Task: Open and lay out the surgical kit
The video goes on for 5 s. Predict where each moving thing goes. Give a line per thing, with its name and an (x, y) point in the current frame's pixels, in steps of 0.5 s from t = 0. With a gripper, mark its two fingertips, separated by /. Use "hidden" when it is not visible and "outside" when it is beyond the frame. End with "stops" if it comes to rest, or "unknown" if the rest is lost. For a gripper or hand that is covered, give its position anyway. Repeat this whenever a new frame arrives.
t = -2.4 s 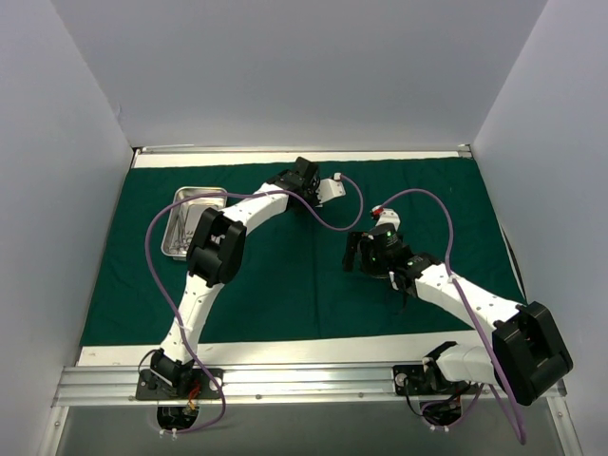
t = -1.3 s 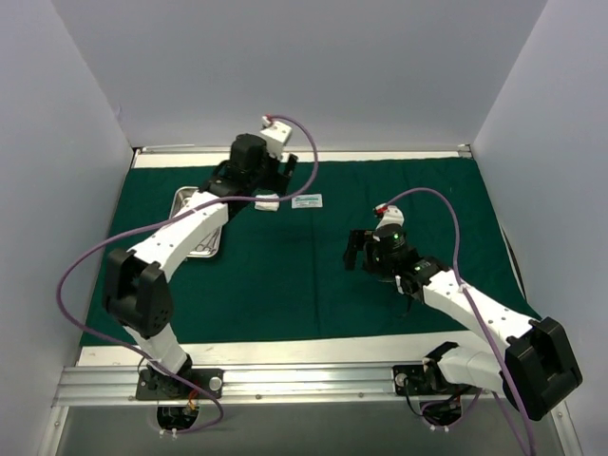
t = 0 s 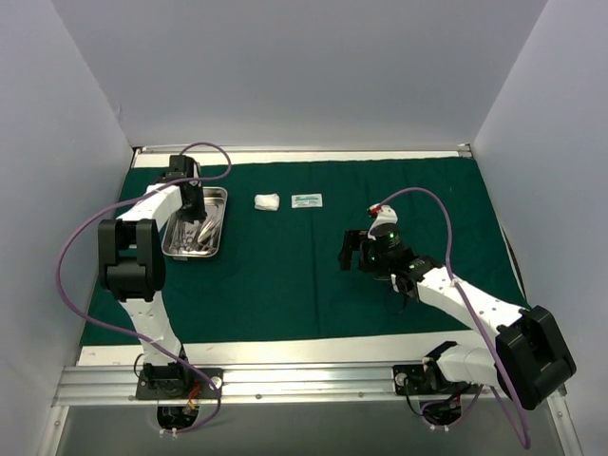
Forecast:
steel tweezers: (202, 231) (201, 232) (200, 232) (195, 225) (223, 221) (242, 231) (260, 241) stops
left gripper: (193, 223)/(202, 222) (195, 226)/(202, 225) (196, 226)/(201, 226) (193, 211)/(196, 211) (220, 208)/(224, 208) (239, 221)/(243, 221) (258, 233)/(262, 233) (256, 232)/(264, 231) (237, 228)/(245, 228) (218, 225)/(226, 224) (201, 222)/(208, 221)

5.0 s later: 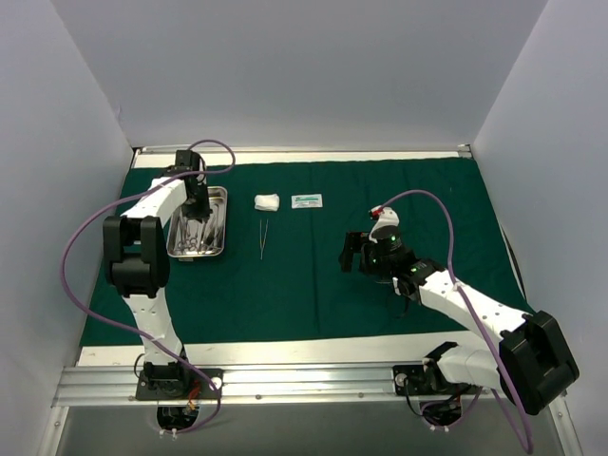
steel tweezers: (209, 231) (209, 231) (207, 231) (224, 224) (270, 229) (281, 238) (277, 238) stops
left gripper: (200, 221)/(208, 220) (201, 228)/(209, 227) (203, 226)/(207, 226) (221, 215)/(225, 215) (266, 222)/(270, 222) (279, 230)/(283, 230) (274, 231)/(279, 231) (272, 232)/(280, 232) (267, 228)/(275, 228) (231, 203)/(240, 202) (197, 218)/(205, 216)

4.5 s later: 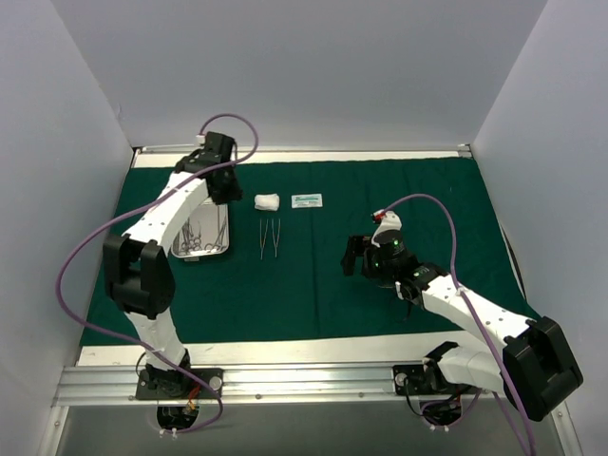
small curved metal clamp: (199, 231) (199, 231) (199, 231) (201, 229) (203, 223) (206, 218) (262, 221) (290, 228) (294, 233) stops
left gripper: (229, 201)/(237, 200) (195, 219)/(203, 217) (196, 227)/(203, 225) (198, 227)/(203, 225) (201, 222)/(206, 221) (204, 217)/(208, 216) (260, 220)/(264, 219) (288, 227)/(292, 227) (292, 232)/(295, 232) stops

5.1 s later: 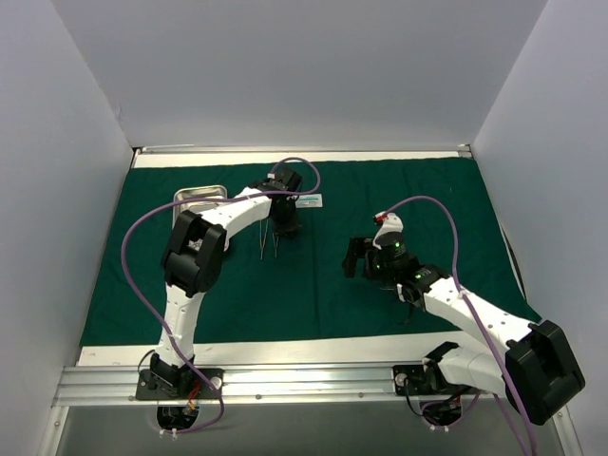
left gripper: (289, 235)/(296, 234) (284, 228)/(292, 227) (280, 222)/(287, 221) (209, 218)/(216, 215) (196, 223)/(204, 220) (187, 227)/(195, 224) (189, 227)/(196, 224) (192, 227)/(197, 224) (196, 224)/(202, 222) stops

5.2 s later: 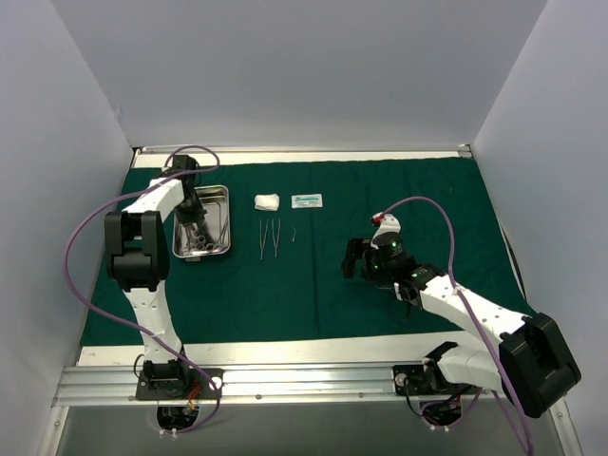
small curved metal clamp: (198, 227) (198, 227) (198, 227) (200, 225) (205, 221) (259, 222) (300, 229) stops
left gripper: (195, 225)/(202, 222) (196, 227)/(202, 225) (197, 227)/(200, 225) (199, 224)/(202, 222) (203, 220)/(207, 219) (257, 220)/(261, 218) (298, 228)/(302, 227) (301, 232)/(306, 231) (299, 234)/(306, 233) (297, 230)/(305, 229) (294, 222)/(303, 221)

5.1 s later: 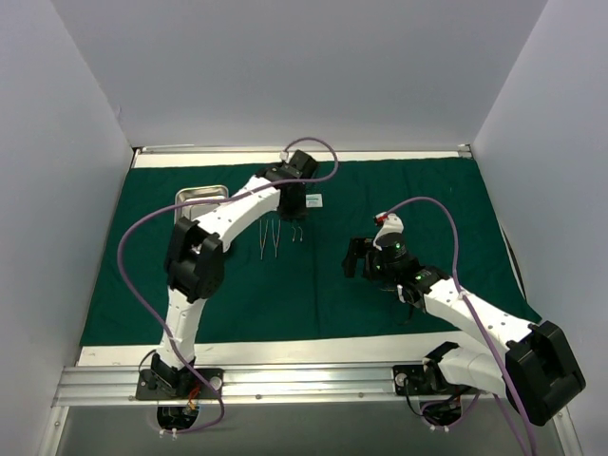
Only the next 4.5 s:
left gripper: (294, 219)/(302, 219) (239, 213)/(248, 211) (200, 225)/(208, 222) (203, 228)/(211, 225) (203, 227)/(210, 224) (202, 227)/(210, 224) (203, 229)/(209, 227) (203, 232)/(209, 229) (202, 231)/(207, 228) (200, 226)/(204, 224)

